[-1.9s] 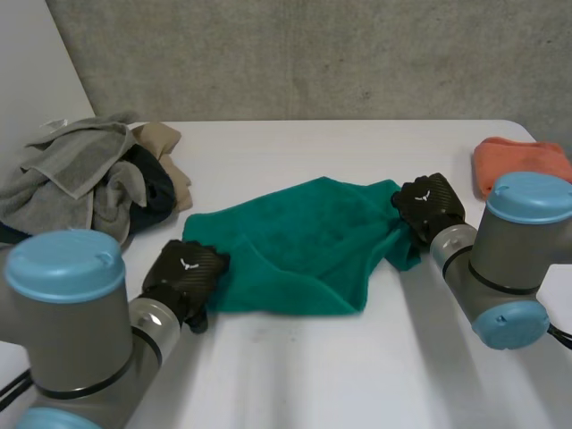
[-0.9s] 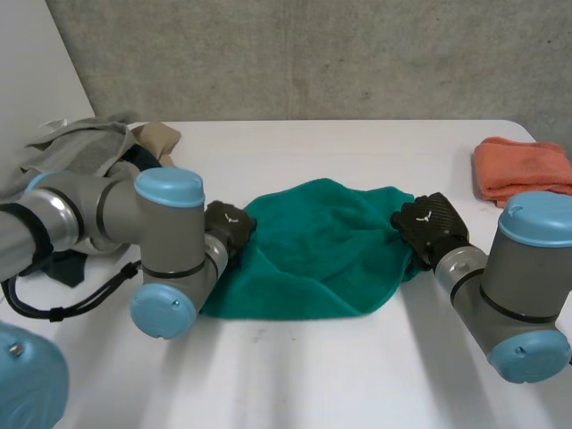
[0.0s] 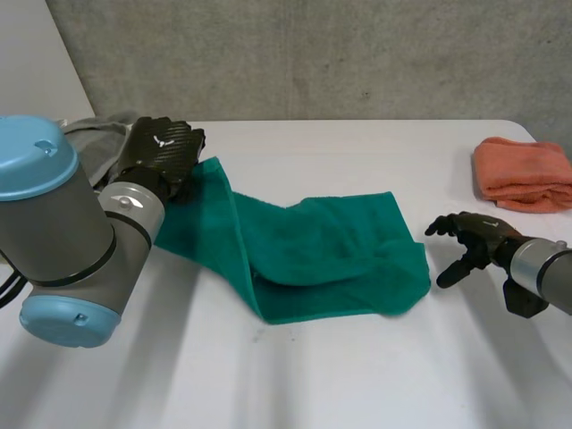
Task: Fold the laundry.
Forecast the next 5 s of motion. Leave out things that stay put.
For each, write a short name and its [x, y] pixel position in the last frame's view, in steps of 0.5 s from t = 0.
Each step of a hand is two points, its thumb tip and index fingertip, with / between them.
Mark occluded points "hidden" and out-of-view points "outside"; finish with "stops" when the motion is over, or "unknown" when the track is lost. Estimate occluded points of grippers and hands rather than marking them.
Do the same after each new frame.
green towel: [295, 248] [295, 265] [293, 265] [295, 190] [297, 115] [299, 40] [333, 206] [324, 206] [313, 195] [305, 154] [311, 92]
left robot hand: [186, 195]/[202, 143] [195, 241]/[214, 187] [208, 270]/[228, 206] outside outside outside [170, 198]/[175, 147] [150, 166]/[157, 134] [124, 157]/[131, 123] [99, 121]/[105, 88] [105, 71]/[109, 38]
right robot hand: [442, 282]/[427, 232] [412, 273]/[400, 240] [411, 269]/[400, 236] outside outside outside [466, 241]/[451, 191] [477, 262]/[442, 214] [483, 230]/[444, 188] [522, 155]/[494, 119] [522, 101]/[507, 64]

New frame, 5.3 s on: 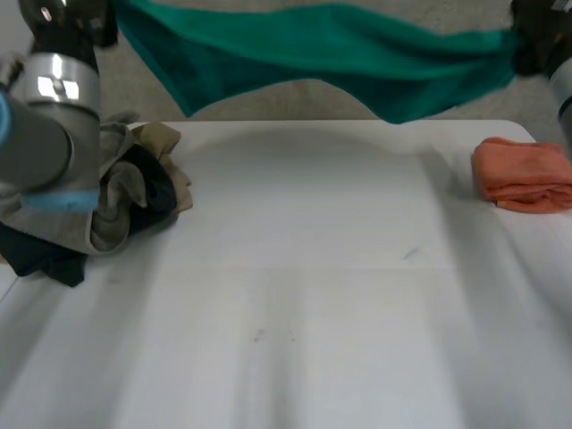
green towel: [315, 55] [329, 208] [338, 223] [339, 226] [338, 226] [336, 226] [331, 226] [312, 239] [329, 270] [330, 248] [334, 242]
left robot hand: [109, 40]/[111, 9] [159, 207]/[165, 177] [141, 206]/[149, 175] [133, 176]/[141, 143] [135, 163]/[140, 132] [134, 161]/[139, 133] [128, 178]/[135, 149] [105, 253]/[125, 218] [132, 245]/[153, 212] [163, 200]/[172, 172] [173, 221]/[184, 164]
right robot hand: [522, 68]/[515, 31] [476, 251]/[452, 217] [508, 276]/[475, 227] [508, 309]/[464, 244] [481, 336]/[438, 270] [468, 336]/[432, 277] [475, 307]/[446, 260] [507, 289]/[477, 248] [503, 288]/[481, 257] [486, 233]/[471, 205] [489, 261]/[467, 212]

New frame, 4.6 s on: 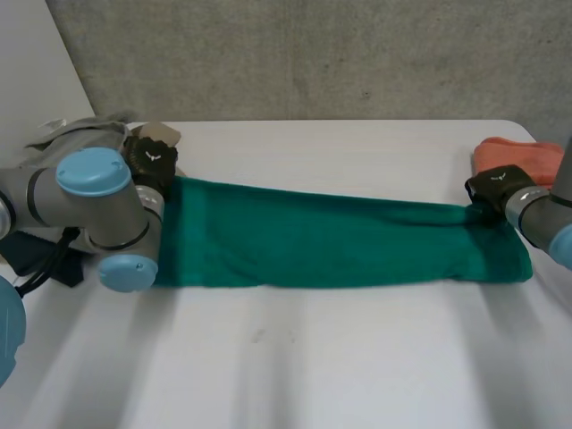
green towel: [329, 240] [336, 242] [375, 250] [380, 255] [344, 268] [336, 267] [308, 263] [306, 272] [303, 271] [300, 271] [296, 265]
left robot hand: [168, 190]/[174, 163] [174, 229]/[186, 165] [173, 240]/[187, 165] [163, 247]/[177, 166] [196, 235]/[218, 151] [245, 249]/[270, 165] [218, 243]/[235, 156] [286, 248]/[301, 160] [290, 248]/[318, 158] [294, 248]/[335, 156] [294, 243]/[348, 153]
right robot hand: [483, 219]/[468, 191] [491, 271]/[467, 217] [567, 261]/[545, 225] [368, 228]/[336, 190] [374, 265]/[325, 186] [415, 306]/[387, 269] [293, 289]/[265, 246] [347, 270]/[324, 190] [337, 288]/[309, 212] [327, 306]/[294, 235] [316, 312]/[279, 244]

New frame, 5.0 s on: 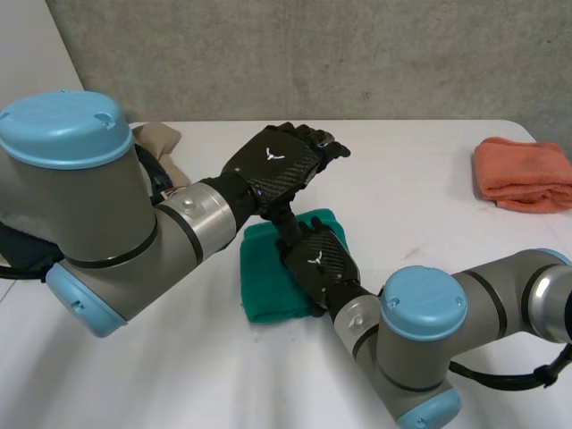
green towel: [296, 265] [322, 179] [509, 97] [529, 156] [531, 161] stops
gray towel: [75, 183] [75, 183] [75, 183] [75, 183] [75, 183] [75, 183] [77, 185] [83, 172] [268, 246] [282, 256] [282, 256]
left robot hand: [294, 243]/[348, 153] [278, 218]/[322, 127] [277, 213]/[326, 122] [280, 223]/[330, 133] [298, 228]/[351, 133] [335, 224]/[420, 100] [68, 173]/[88, 97] [111, 85]/[122, 40] [399, 267]/[437, 176] [236, 205]/[265, 122] [155, 221]/[178, 176]
right robot hand: [316, 312]/[279, 244] [341, 181]/[318, 139] [534, 114]/[526, 72] [565, 181]/[560, 145] outside outside [423, 306]/[377, 226] [426, 306]/[383, 225] [475, 260]/[458, 175] [443, 284]/[421, 202] [422, 312]/[406, 246]

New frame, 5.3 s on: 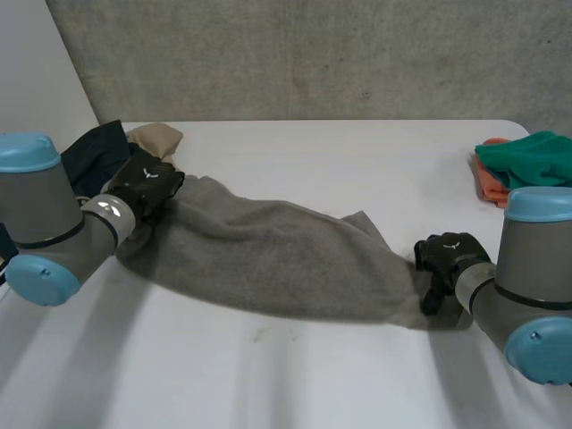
gray towel: [282, 256] [307, 124] [315, 192] [317, 235] [320, 240] [321, 145] [324, 53] [328, 107] [332, 161] [336, 187] [337, 170]
left robot hand: [162, 212]/[181, 179] [142, 112]/[154, 80] [177, 237]/[202, 171] [227, 298]/[257, 224] [226, 230]/[243, 182] outside outside outside outside [155, 168]/[165, 128] [144, 98]/[158, 56]
right robot hand: [428, 309]/[417, 256] [468, 120]/[463, 83] [455, 128]/[446, 88] [453, 96]/[429, 63] [465, 61]/[446, 24] outside outside outside outside [491, 186]/[482, 152] [526, 98]/[514, 59]

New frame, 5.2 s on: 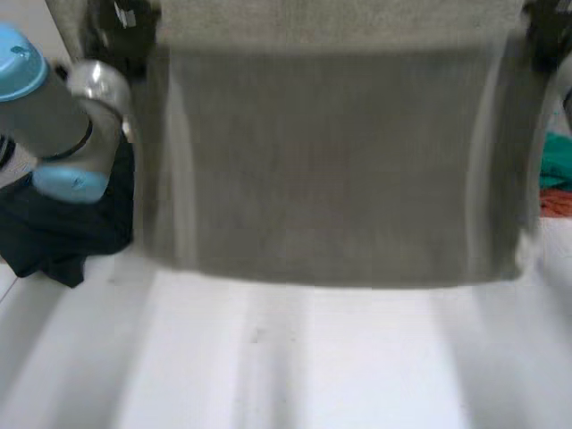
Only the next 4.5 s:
gray towel: [338, 164] [322, 76] [335, 290] [341, 273] [347, 256] [347, 256] [347, 256] [348, 256] [359, 262] [326, 268]
left robot hand: [139, 70]/[155, 27] [144, 100]/[154, 49] [121, 404]/[172, 349] [160, 315]/[199, 252] [200, 225]/[226, 156] [198, 259]/[221, 184] [194, 251]/[218, 173] [198, 255]/[222, 176] [192, 246]/[214, 164] [181, 240]/[201, 151]
right robot hand: [541, 63]/[527, 22] [511, 93]/[500, 45] [556, 324]/[516, 290] [530, 286]/[497, 236] [505, 249]/[478, 181] [530, 276]/[501, 237] [547, 290]/[514, 228] [543, 280]/[516, 243] outside [250, 290]/[220, 261]

